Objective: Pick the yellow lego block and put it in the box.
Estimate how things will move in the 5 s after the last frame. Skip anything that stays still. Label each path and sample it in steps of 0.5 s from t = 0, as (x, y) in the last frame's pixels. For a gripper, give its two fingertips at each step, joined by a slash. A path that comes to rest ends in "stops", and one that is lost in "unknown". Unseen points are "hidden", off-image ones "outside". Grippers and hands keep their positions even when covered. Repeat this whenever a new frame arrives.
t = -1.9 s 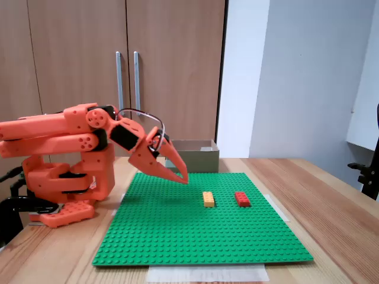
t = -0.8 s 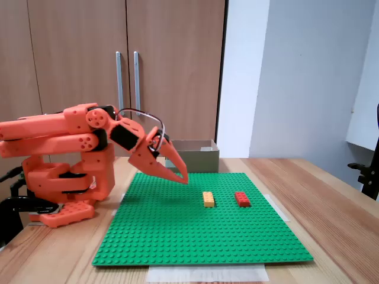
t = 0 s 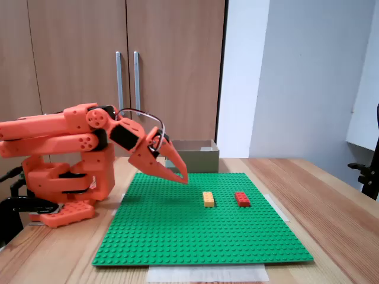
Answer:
gripper: (182, 195)/(182, 195) (182, 195)/(182, 195) (182, 195)/(182, 195) (182, 195)/(182, 195) (182, 195)/(182, 195) (182, 194)/(182, 194) (180, 197)/(180, 197) (178, 185)/(182, 183) (194, 167)/(200, 166) (199, 182)/(213, 181) (209, 186)/(237, 182)

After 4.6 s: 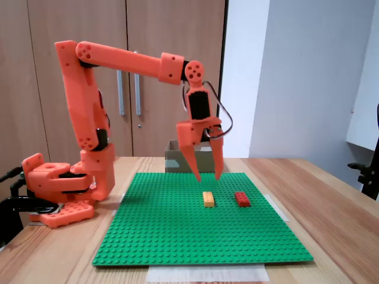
gripper: (202, 185)/(219, 184) (210, 186)/(239, 181) (204, 191)/(230, 189) (196, 204)/(220, 206) (202, 202)/(227, 205) (203, 200)/(227, 203) (202, 200)/(226, 203) (203, 198)/(227, 202) (202, 198)/(225, 202) (201, 197)/(224, 199) (198, 197)/(221, 198)

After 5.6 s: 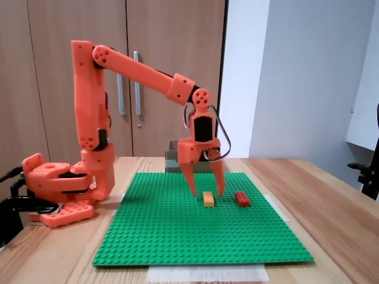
yellow lego block: (208, 199) (208, 199) (205, 199) (204, 200) (206, 188) (204, 177) (203, 181) (202, 197) stops
gripper: (197, 200)/(219, 201) (197, 200)/(219, 201) (200, 200)/(211, 200) (202, 200)/(209, 200) (203, 188)/(210, 188) (201, 176)/(208, 175) (199, 177)/(207, 177) (199, 178)/(211, 177) (196, 193)/(210, 191) (194, 199)/(211, 196) (192, 202)/(207, 199)

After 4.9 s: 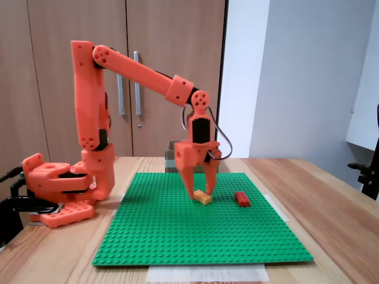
yellow lego block: (202, 197) (203, 197) (206, 180) (202, 144) (187, 122) (193, 138) (192, 153) hidden hidden hidden hidden
gripper: (194, 202)/(209, 198) (196, 203)/(207, 200) (201, 187)/(207, 185) (199, 144)/(205, 141) (185, 123)/(189, 120) (191, 139)/(195, 137) (190, 155)/(194, 153) (189, 155)/(197, 150) (200, 127)/(200, 126) (217, 102)/(217, 102) (210, 134)/(210, 134)

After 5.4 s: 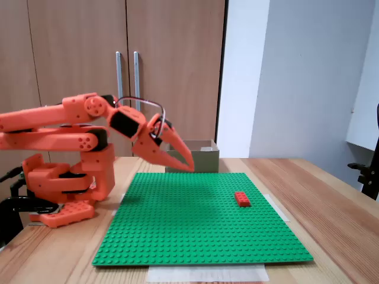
gripper: (193, 172)/(193, 172) (183, 195)/(183, 195) stops

